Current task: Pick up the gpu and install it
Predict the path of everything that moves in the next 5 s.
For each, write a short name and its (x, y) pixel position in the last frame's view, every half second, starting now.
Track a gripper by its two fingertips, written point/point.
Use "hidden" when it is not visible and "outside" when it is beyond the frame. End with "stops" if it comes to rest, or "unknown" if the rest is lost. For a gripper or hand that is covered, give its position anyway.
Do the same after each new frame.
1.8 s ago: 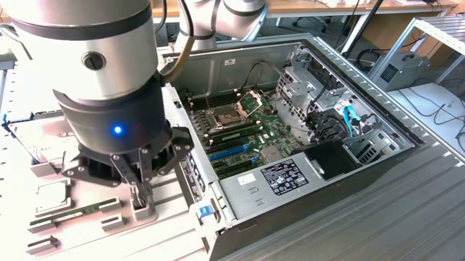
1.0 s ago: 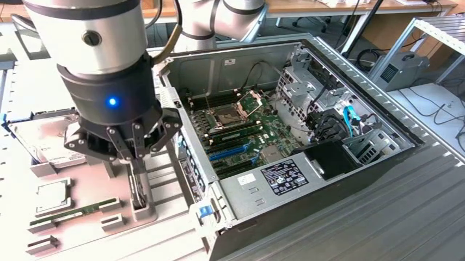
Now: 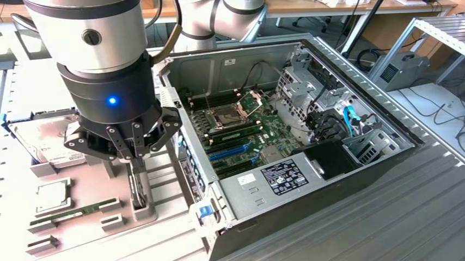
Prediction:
gripper: (186, 151)/(186, 151) (186, 151)/(186, 151) (194, 149)/(178, 152) (196, 149)/(176, 152) (196, 149)/(175, 152) (196, 148)/(175, 151) (194, 140)/(174, 142) stops

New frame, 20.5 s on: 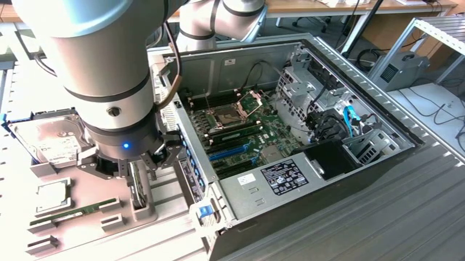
gripper: (195, 162)/(177, 164) (195, 162)/(177, 165) (195, 163)/(177, 165) (195, 163)/(177, 165) (195, 163)/(177, 166) (195, 164)/(177, 166) (194, 164)/(177, 166) (193, 160)/(176, 162) (191, 157)/(174, 159) (187, 155)/(170, 157) (185, 152)/(169, 154)

